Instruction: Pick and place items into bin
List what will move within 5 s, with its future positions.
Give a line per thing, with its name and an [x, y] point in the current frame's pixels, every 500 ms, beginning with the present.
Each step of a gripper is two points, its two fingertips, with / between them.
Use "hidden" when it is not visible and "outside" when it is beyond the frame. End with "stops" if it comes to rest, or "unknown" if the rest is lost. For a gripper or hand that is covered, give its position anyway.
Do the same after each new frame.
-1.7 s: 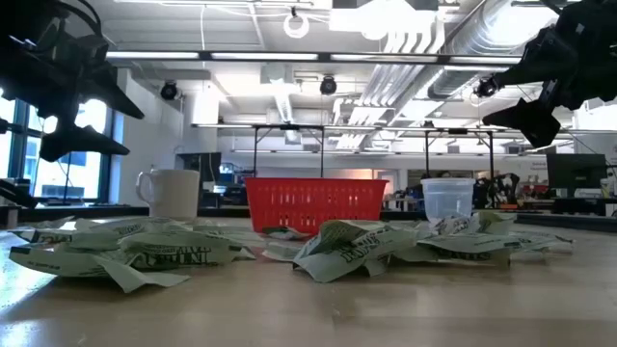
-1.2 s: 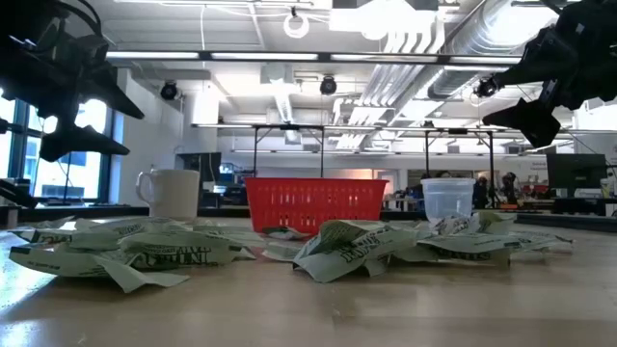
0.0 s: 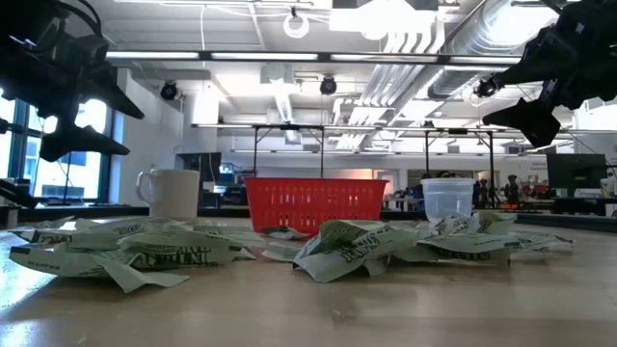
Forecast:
robot's left gripper: [130, 154]/[145, 119] [130, 154]/[145, 119] [130, 154]/[145, 119] [130, 154]/[145, 119] [130, 154]/[145, 119] [130, 154]/[145, 119] [130, 154]/[145, 119] [130, 154]/[145, 119] [130, 154]/[145, 119] [130, 154]/[145, 119] [138, 143]/[154, 105]

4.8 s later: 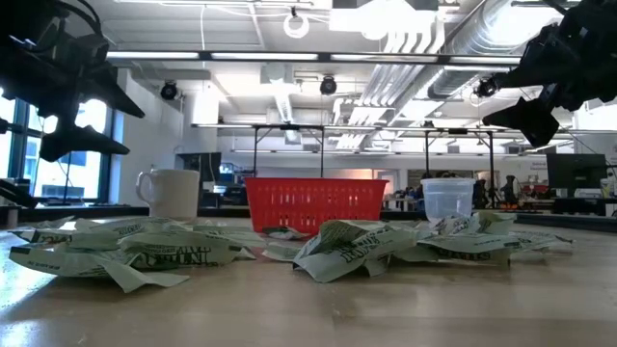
robot's left gripper: [132, 152]/[147, 116] [139, 143]/[154, 105] [138, 143]/[155, 103] [139, 142]/[155, 103] [141, 140]/[157, 100] [141, 140]/[157, 101] [138, 144]/[155, 106] stops
robot's right gripper: [496, 85]/[484, 119] [475, 90]/[478, 122] [483, 8]/[475, 50] [459, 21]/[453, 70] [527, 177]/[548, 219] [542, 211]/[526, 215] [523, 257]/[518, 254] [506, 254]/[507, 254] [443, 182]/[443, 183] [321, 136]/[323, 138] [286, 136]/[308, 147]

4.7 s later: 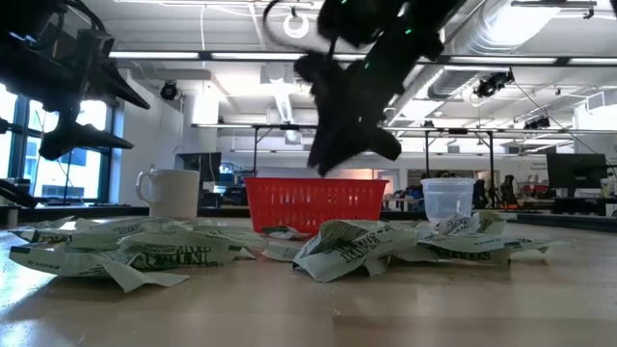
robot's left gripper: [134, 148]/[152, 110] [140, 142]/[158, 106] [153, 145]/[165, 112] [119, 160]/[111, 150] [72, 153]/[38, 144] [86, 156]/[51, 161] [86, 159]/[55, 156] [68, 157]/[43, 141] [60, 201]/[32, 203] [94, 222]/[59, 228] [98, 227]/[76, 231]
robot's right gripper: [309, 169]/[318, 175] [323, 113]/[341, 110] [430, 135]/[443, 121] [492, 203]/[510, 196] [473, 240]/[489, 235] [458, 234]/[469, 230] [420, 154]/[429, 159] [417, 110]/[423, 117] [421, 114]/[425, 119] [436, 128]/[442, 131] [437, 130]/[447, 131]

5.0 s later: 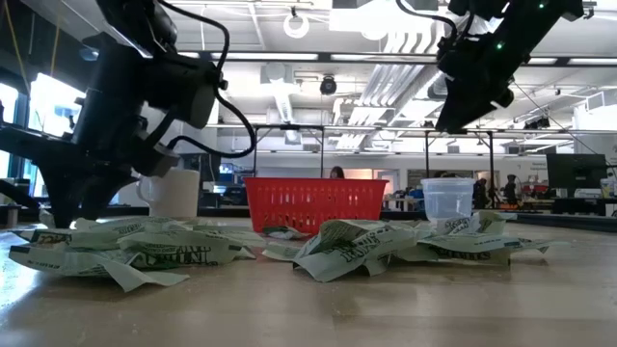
flat green newspaper scrap: [52, 235] [52, 235] [52, 235] [52, 235] [52, 235] [52, 235] [52, 235] [52, 235] [52, 235] [52, 235] [75, 229]
robot's left gripper: [98, 227]/[76, 231] [142, 224]/[141, 224] [152, 176]/[143, 177] [64, 207]/[28, 221] [53, 229]/[37, 237] [161, 216]/[161, 216] [298, 136]/[298, 136] [301, 183]/[304, 178] [145, 159]/[130, 152] [55, 219]/[86, 223] [59, 248]/[75, 253]
robot's right gripper: [437, 130]/[447, 131] [440, 130]/[450, 131] [447, 138]/[455, 138] [447, 138]/[455, 138] [445, 137]/[456, 139] [446, 137]/[457, 138] [464, 147]/[472, 146] [465, 149]/[462, 155] [427, 203]/[414, 202] [466, 224]/[458, 219] [484, 226]/[475, 219]

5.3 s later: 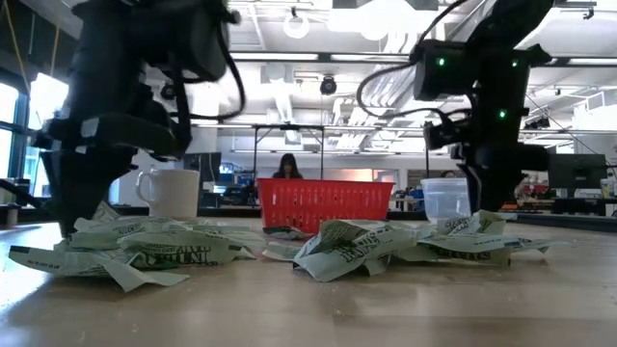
robot's left gripper: [89, 236]/[90, 236] [295, 153]/[296, 152] [299, 156]/[309, 141] [226, 139]/[236, 131] [203, 134]/[213, 129] [203, 133]/[214, 128] [202, 130]/[212, 126] [183, 155]/[194, 141] [163, 170]/[149, 162] [155, 204]/[120, 204] [179, 239]/[150, 242]
robot's right gripper: [481, 220]/[474, 213] [490, 175]/[489, 172] [475, 191]/[469, 193] [468, 217]/[441, 211] [464, 241]/[435, 234] [447, 239]/[446, 239] [398, 154]/[398, 154] [349, 170]/[348, 173] [339, 117]/[334, 119] [415, 105]/[427, 112] [468, 109]/[478, 104]

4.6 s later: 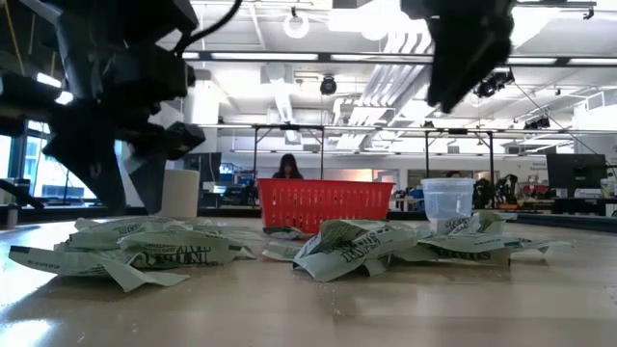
red plastic basket: [324, 206] [324, 206] [324, 206] [324, 206] [324, 206] [324, 206] [324, 206] [321, 207] [313, 207] [304, 207] [304, 207]
small crumpled green paper scrap: [191, 225] [193, 225] [196, 210] [266, 153] hidden hidden hidden hidden hidden hidden hidden
robot's left gripper: [157, 214]/[122, 216] [177, 243]/[151, 246] [195, 221]/[193, 222] [301, 119]/[300, 118] [305, 152]/[307, 150] [227, 145]/[230, 139] [174, 174]/[174, 173] [133, 190]/[134, 189] [123, 197]/[123, 197] [143, 194]/[144, 192] [180, 181]/[179, 179]
robot's right gripper: [435, 107]/[447, 110] [468, 111]/[477, 105] [520, 153]/[527, 142] [522, 182]/[529, 170] [451, 172]/[455, 167] [417, 187]/[417, 197] [400, 194]/[402, 200] [361, 188]/[362, 189] [308, 191]/[309, 192] [334, 177]/[336, 181] [475, 173]/[465, 182]

